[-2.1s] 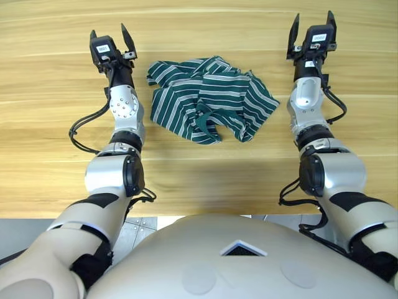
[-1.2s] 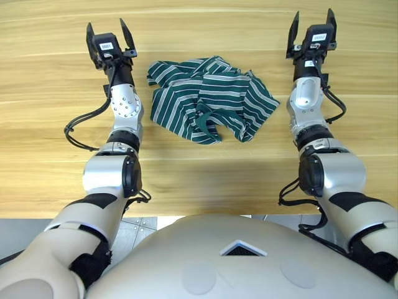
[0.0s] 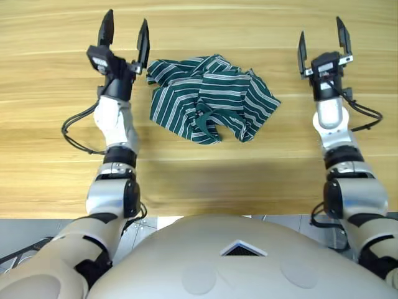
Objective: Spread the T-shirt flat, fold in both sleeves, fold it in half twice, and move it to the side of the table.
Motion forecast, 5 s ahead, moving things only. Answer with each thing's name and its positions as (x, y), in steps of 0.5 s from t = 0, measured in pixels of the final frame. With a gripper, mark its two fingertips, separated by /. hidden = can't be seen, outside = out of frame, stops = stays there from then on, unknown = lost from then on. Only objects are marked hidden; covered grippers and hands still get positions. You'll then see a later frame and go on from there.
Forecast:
green striped T-shirt: (211, 100) (211, 101) (211, 101) (211, 101) (211, 101) (211, 101) (217, 101) (247, 99) (276, 98) (294, 99) (264, 91)
left gripper: (111, 9)/(145, 19) (175, 118)/(182, 143) (191, 123)/(190, 145) (187, 122)/(186, 140) (183, 121)/(182, 134) (184, 120)/(183, 127) (180, 112)/(180, 115) (161, 80)/(162, 82) (142, 48)/(143, 49) (142, 41)/(144, 42) (203, 83)/(205, 84)
right gripper: (303, 31)/(337, 16) (276, 127)/(284, 106) (272, 136)/(278, 115) (271, 132)/(277, 111) (269, 128)/(275, 108) (264, 124)/(268, 106) (260, 121)/(261, 105) outside outside outside outside

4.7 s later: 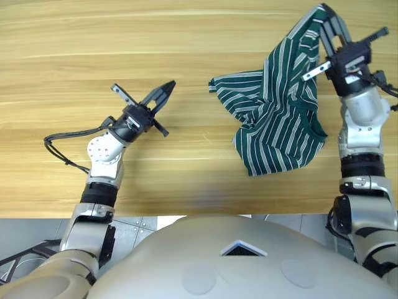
green striped T-shirt: (281, 105) (253, 82) (246, 78) (245, 78) (245, 78) (217, 78) (187, 81) (193, 83) (205, 83) stops
left gripper: (173, 80)/(175, 82) (223, 84)/(225, 86) (239, 99)/(242, 110) (246, 96)/(246, 113) (257, 101)/(252, 118) (197, 97)/(196, 113) (130, 41)/(143, 63) (130, 72)/(143, 92) (141, 108)/(147, 124) (147, 101)/(149, 118) (156, 97)/(156, 114)
right gripper: (321, 6)/(324, 4) outside outside outside outside (270, 7)/(273, 5) (271, 45)/(273, 42) (289, 65)/(291, 61) (303, 61)/(305, 58) stops

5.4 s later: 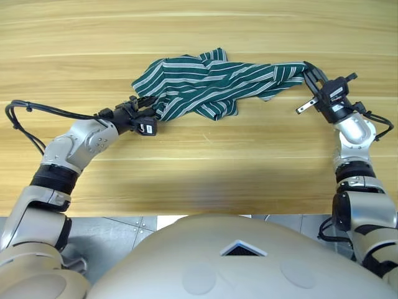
green striped T-shirt: (207, 84) (220, 88) (240, 94) (229, 64) hidden hidden hidden (208, 88) (204, 101) (201, 112) (200, 117)
left gripper: (157, 97)/(156, 110) (151, 92)/(151, 95) (141, 80)/(142, 83) (114, 62)/(116, 64) outside outside outside (123, 102)/(139, 119) (158, 120)/(165, 137) (186, 133)/(186, 150) (195, 118)/(198, 137)
right gripper: (302, 64)/(304, 61) (325, 61)/(327, 58) (359, 55)/(362, 53) (393, 39)/(397, 37) outside outside outside (289, 108)/(299, 92) (302, 75)/(318, 58) (303, 61)/(321, 43) (263, 76)/(272, 58)

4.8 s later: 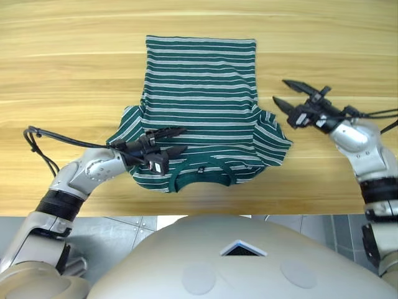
green striped T-shirt: (200, 117) (200, 117) (200, 117) (205, 113) (205, 113) (207, 113) (212, 110) (218, 107) (221, 105) stops
left gripper: (187, 130)/(188, 147) (207, 100)/(212, 121) (211, 67)/(224, 94) (209, 62)/(223, 90) (206, 56)/(221, 83) (189, 51)/(207, 77) (174, 86)/(187, 108) (160, 121)/(167, 139) (149, 135)/(152, 151) (142, 117)/(142, 135) (140, 111)/(138, 127)
right gripper: (273, 97)/(282, 80) (248, 45)/(256, 24) (239, 73)/(247, 57) (241, 58)/(252, 43) (239, 53)/(251, 41) (236, 75)/(249, 62) (276, 46)/(300, 38) (315, 17)/(351, 14) (339, 0)/(382, 0) (340, 0)/(382, 0) (345, 0)/(386, 0)

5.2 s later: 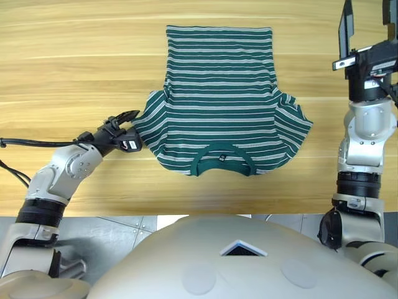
green striped T-shirt: (221, 105) (220, 105) (222, 104) (224, 103) (226, 103) (226, 103) (226, 104) (226, 104) (227, 106) stops
left gripper: (140, 111)/(137, 126) (140, 113)/(139, 116) (150, 113)/(149, 116) (167, 113)/(166, 115) (183, 113)/(183, 115) (180, 116)/(184, 123) (177, 119)/(185, 131) (178, 123)/(188, 138) (183, 131)/(190, 147) (180, 127)/(186, 143) (167, 98)/(179, 116)
right gripper: (348, 0)/(388, 0) (350, 0)/(389, 0) (350, 0)/(389, 0) (349, 0)/(387, 0) (348, 0)/(386, 0) (348, 0)/(386, 0) (348, 0)/(386, 0) (345, 0)/(383, 0) (346, 6)/(381, 0) (345, 36)/(374, 21) (325, 87)/(344, 72)

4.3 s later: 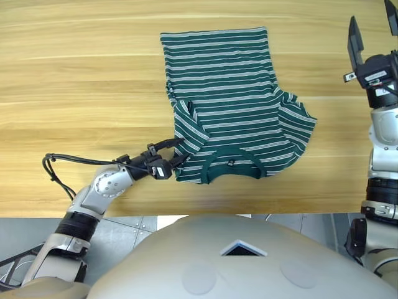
green striped T-shirt: (229, 108) (227, 108) (225, 108) (224, 108) (224, 108) (223, 108) (222, 107) (221, 107) (218, 106) stops
left gripper: (185, 139)/(189, 154) (172, 110)/(182, 127) (159, 81)/(174, 99) (150, 65)/(169, 83) (147, 67)/(166, 85) (146, 68)/(166, 86) (146, 69)/(166, 87) (146, 70)/(167, 88) (155, 75)/(174, 92) (157, 77)/(176, 94) (155, 73)/(174, 89)
right gripper: (353, 16)/(386, 0) (333, 67)/(356, 52) (314, 117)/(326, 103) (302, 143)/(307, 130) (303, 134)/(305, 120) (300, 125)/(301, 113) (294, 116)/(295, 108) (288, 107)/(289, 104) (259, 120)/(259, 118) (256, 134)/(257, 121) (262, 138)/(266, 125)

